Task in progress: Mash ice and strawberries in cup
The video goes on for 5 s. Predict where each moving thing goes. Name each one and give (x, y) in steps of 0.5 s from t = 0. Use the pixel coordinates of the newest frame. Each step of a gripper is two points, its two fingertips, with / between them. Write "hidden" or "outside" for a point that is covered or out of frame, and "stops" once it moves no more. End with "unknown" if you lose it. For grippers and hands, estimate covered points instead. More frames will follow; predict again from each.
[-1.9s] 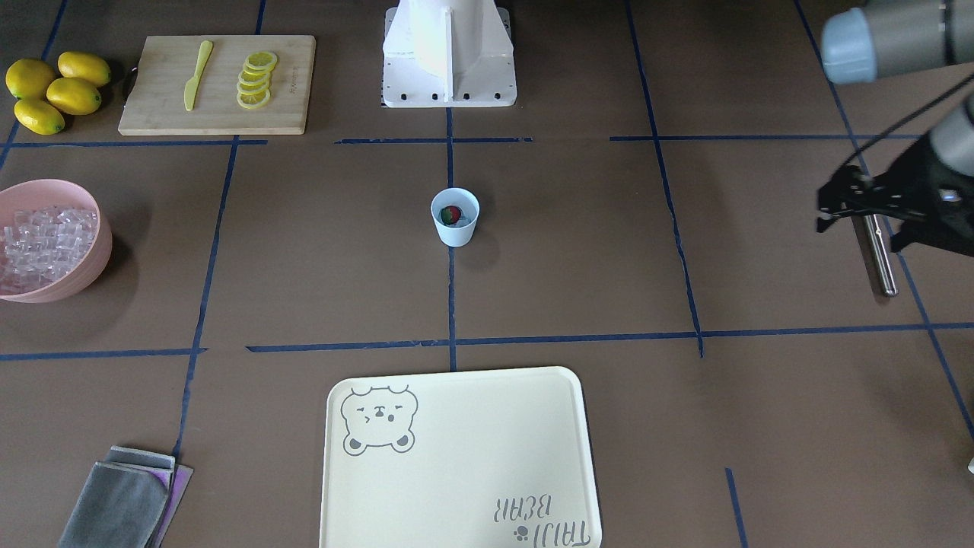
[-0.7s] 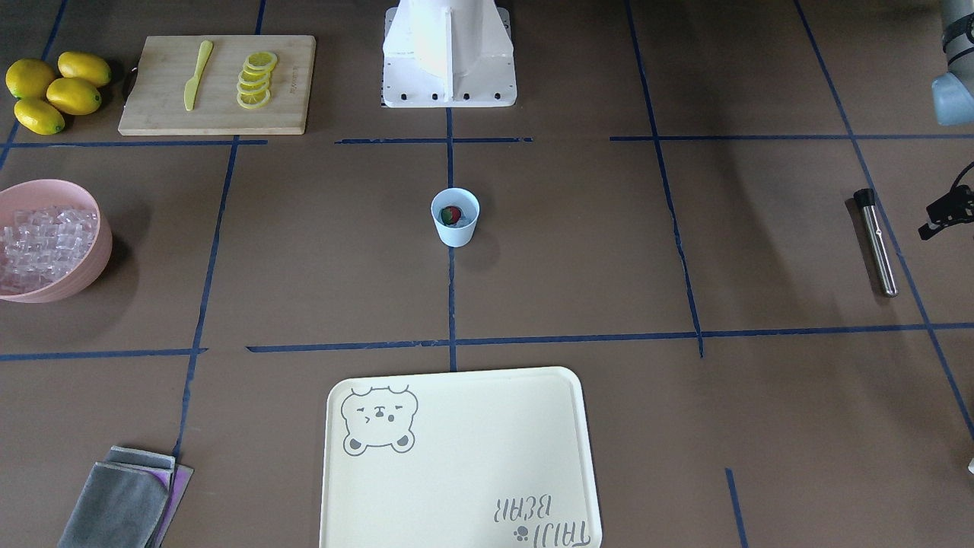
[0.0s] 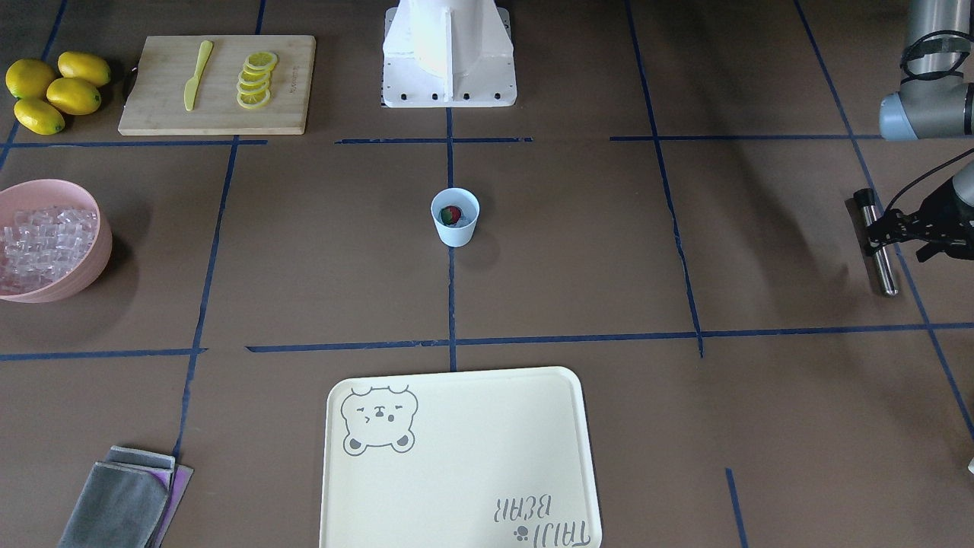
steel muddler with black tip: (875, 242) (875, 242) (866, 247) (857, 252) (774, 240) (656, 219) (538, 198) (500, 188) (470, 178) (452, 174) (451, 178)
robot's left gripper: (918, 258)/(869, 253) (908, 263)/(861, 257) (889, 269)/(867, 266) (876, 276)/(860, 272) (825, 294)/(807, 284) (666, 268)/(653, 252) (525, 209)/(516, 191) (456, 147)/(449, 129) (445, 147)/(439, 131) (444, 159)/(438, 144) (445, 164)/(439, 149)

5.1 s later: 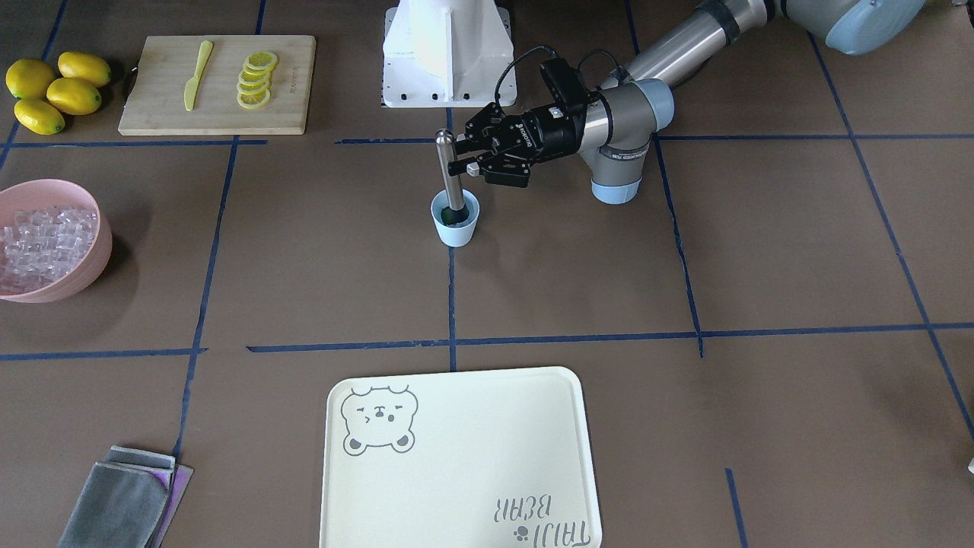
steel muddler with black tip: (450, 180) (449, 181) (451, 178) (463, 172) (482, 165) (503, 159) (658, 200) (813, 242) (891, 257) (897, 249) (903, 240)
robot's left gripper: (446, 167)/(439, 152) (444, 169)/(439, 154) (447, 168)/(440, 153) (442, 155)/(434, 138) (416, 121)/(405, 105) (485, 169)/(471, 156) (616, 230)/(601, 221) (802, 268)/(780, 259) (959, 273)/(933, 268) (972, 255)/(952, 255) (925, 266)/(908, 267)

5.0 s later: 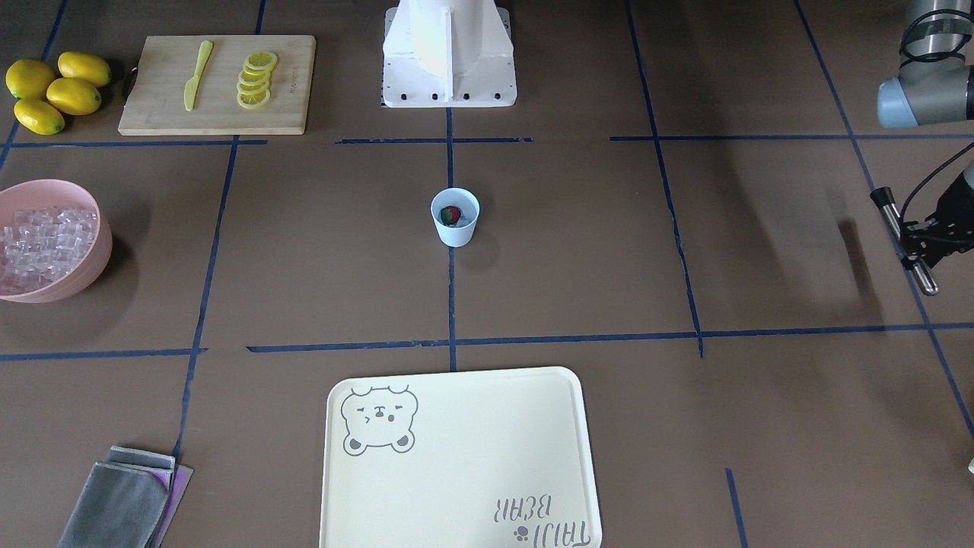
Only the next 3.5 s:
steel muddler with black tip: (904, 241) (880, 234) (864, 230) stops
robot's left gripper: (927, 266)/(910, 267) (882, 257)/(866, 257) (895, 247)/(845, 243) (952, 230)/(900, 219) outside outside stops

